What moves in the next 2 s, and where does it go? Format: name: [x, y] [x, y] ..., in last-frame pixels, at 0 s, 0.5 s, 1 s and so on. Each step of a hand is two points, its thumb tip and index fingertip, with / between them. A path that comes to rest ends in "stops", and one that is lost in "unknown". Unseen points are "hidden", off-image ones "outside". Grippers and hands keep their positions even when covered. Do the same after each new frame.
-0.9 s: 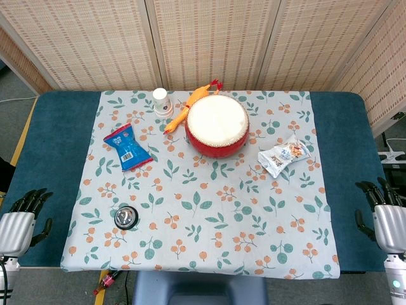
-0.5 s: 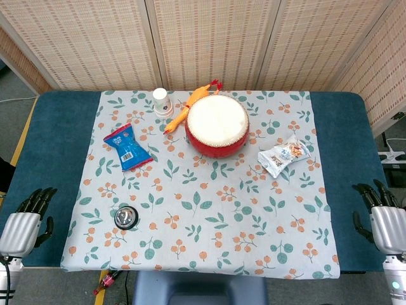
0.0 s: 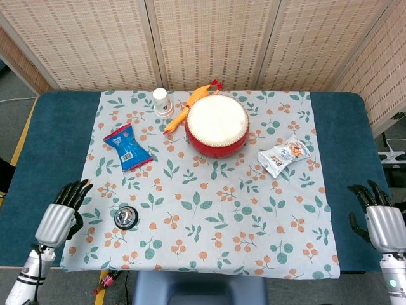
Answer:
left robot hand: [77, 213]/[92, 185] [107, 215]/[121, 190] [114, 222]/[127, 198] [114, 223]/[127, 199] [108, 218]/[122, 194]

